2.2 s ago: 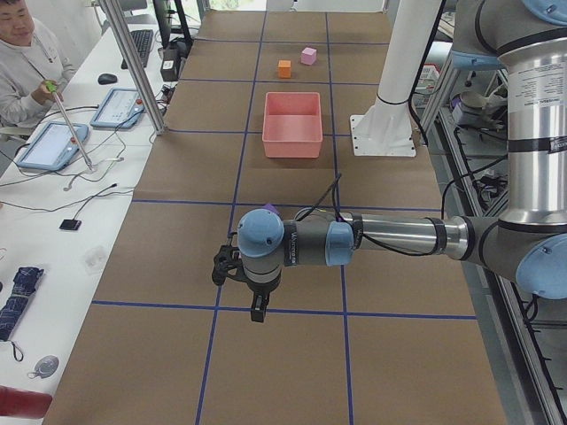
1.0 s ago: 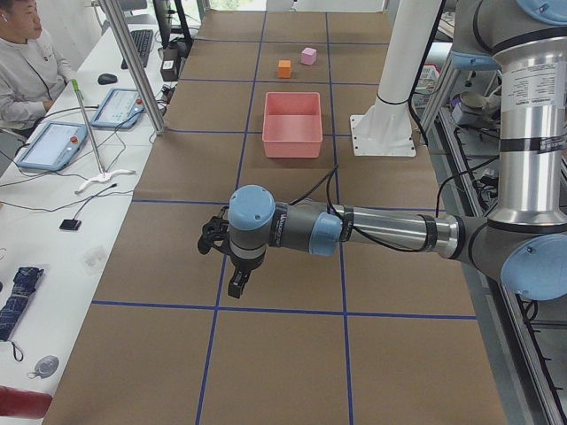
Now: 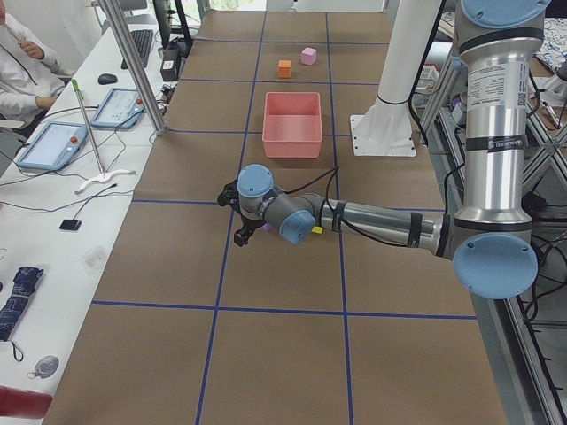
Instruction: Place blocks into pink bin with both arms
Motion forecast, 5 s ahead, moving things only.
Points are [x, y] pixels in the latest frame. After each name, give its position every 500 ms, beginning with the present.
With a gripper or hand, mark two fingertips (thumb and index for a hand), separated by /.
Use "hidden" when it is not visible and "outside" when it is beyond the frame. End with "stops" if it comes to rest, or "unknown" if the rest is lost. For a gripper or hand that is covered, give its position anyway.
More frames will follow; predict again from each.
purple block: [268, 217] [268, 217] [268, 217] [269, 216] [270, 214] [271, 209] [276, 162] [280, 115] [287, 118] [294, 126] [300, 132]
human hand on the left: [54, 98]/[59, 102] [37, 111]/[42, 116] [21, 123]/[26, 129] stops
human hand on the right: [26, 42]/[20, 45] [13, 32]/[9, 35] [2, 22]/[0, 26] stops
robot's left gripper: [245, 244]/[263, 224] [254, 214]/[271, 196] [258, 213]/[276, 198] [260, 218]/[277, 204] [264, 224]/[281, 210] [266, 217]/[277, 207] [266, 176]/[275, 165] [282, 123]/[286, 110] [300, 116]/[303, 102] [301, 119]/[305, 101] [301, 121]/[305, 103]
robot's right gripper: [297, 1]/outside [297, 1]/outside [297, 1]/outside [297, 1]/outside [297, 1]/outside [297, 1]/outside [294, 0]/outside [290, 2]/outside [284, 13]/[285, 7] [282, 34]/[284, 29] [282, 61]/[284, 53]

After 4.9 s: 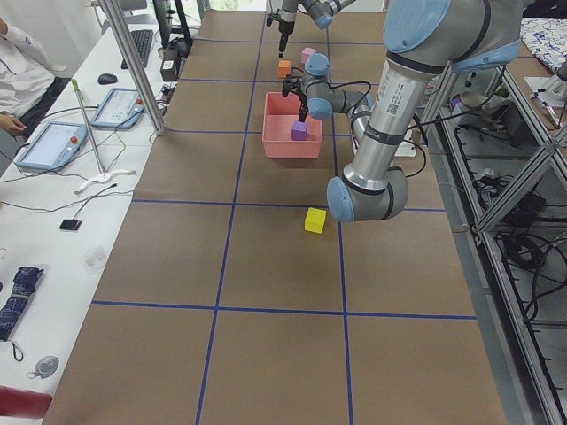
yellow block: [315, 220] [315, 220] [315, 220] [315, 220] [315, 220] [315, 220] [315, 220] [315, 220] [315, 220] [315, 220] [311, 198]
orange block: [284, 69] [284, 69] [283, 68] [282, 67] [285, 77] [288, 87] [290, 98] [290, 110] [291, 120] stops
human hand on the right: [2, 23]/[0, 27] [2, 23]/[0, 27] [2, 23]/[0, 27] [2, 22]/[0, 27] [2, 21]/[0, 22] stops
robot's left gripper: [301, 121]/[305, 103] [301, 122]/[305, 104] [301, 122]/[305, 104] [296, 130]/[303, 112] [282, 164]/[294, 146] [280, 211]/[293, 192] [287, 233]/[299, 212] [297, 227]/[304, 205] [308, 225]/[314, 205] [312, 228]/[318, 208] [312, 227]/[317, 212]
robot's right gripper: [281, 58]/[283, 50] [285, 69]/[286, 61] [286, 74]/[287, 66] [283, 71]/[284, 65] [278, 67]/[282, 62] [285, 81]/[290, 76] [289, 91]/[297, 82] [284, 81]/[290, 72] [283, 66]/[287, 56] [281, 56]/[283, 46] [281, 43]/[281, 32]

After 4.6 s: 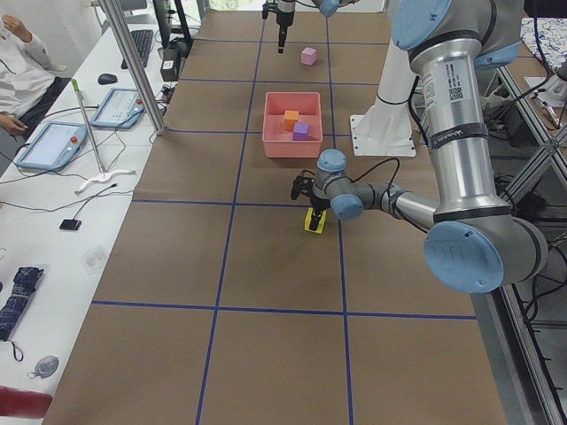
yellow block: [315, 220] [310, 189] [305, 158] [298, 132] [285, 122] [285, 130] stops
pink block: [308, 56] [308, 56] [308, 56] [308, 56] hidden hidden hidden hidden hidden hidden [293, 57]
robot's left gripper: [312, 229]/[318, 210] [312, 222]/[316, 209] [310, 184]/[314, 172] [298, 130]/[301, 119] [291, 106]/[291, 89] [291, 104]/[291, 86] [291, 104]/[291, 86] [290, 106]/[291, 88] [289, 111]/[290, 94] [278, 139]/[286, 123] [255, 178]/[270, 164]
robot's right gripper: [281, 53]/[282, 43] [282, 39]/[281, 29] [285, 37]/[283, 27] [293, 38]/[291, 30] [291, 39]/[293, 31] [296, 46]/[300, 39] [303, 52]/[308, 45] [306, 56]/[311, 49] [306, 59]/[310, 53] [301, 60]/[305, 56] [291, 58]/[296, 54]

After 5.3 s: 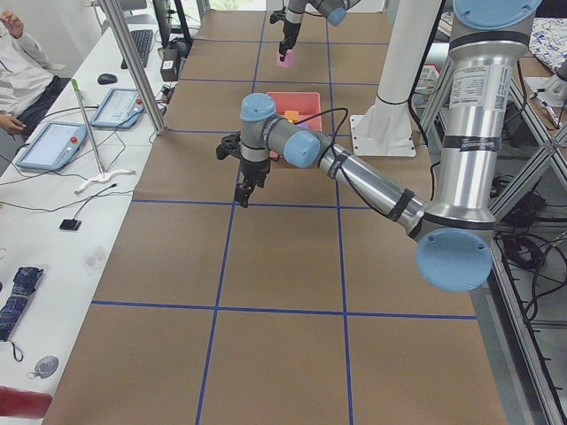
pink block: [284, 58] [293, 75] [302, 92] [306, 102] [306, 108] [306, 113] stops
human hand on the left: [20, 123]/[25, 128] [16, 119]/[21, 124] [12, 114]/[18, 120] outside outside outside outside outside [12, 106]/[20, 112] stops
human hand on the right: [4, 21]/[3, 15] outside outside outside outside outside outside outside [56, 66]/[60, 71] outside outside
robot's left gripper: [244, 210]/[259, 191] [234, 288]/[248, 260] [235, 317]/[249, 286] [240, 327]/[254, 295] [242, 330]/[255, 297] [245, 323]/[254, 290] [245, 319]/[254, 286] [243, 318]/[253, 285] [241, 316]/[252, 283] [242, 317]/[253, 284] [245, 320]/[256, 287]
robot's right gripper: [282, 61]/[287, 57] [286, 73]/[291, 67] [299, 89]/[304, 82] [293, 82]/[300, 71] [272, 50]/[277, 39] [267, 15]/[266, 5] outside [288, 1]/outside stops

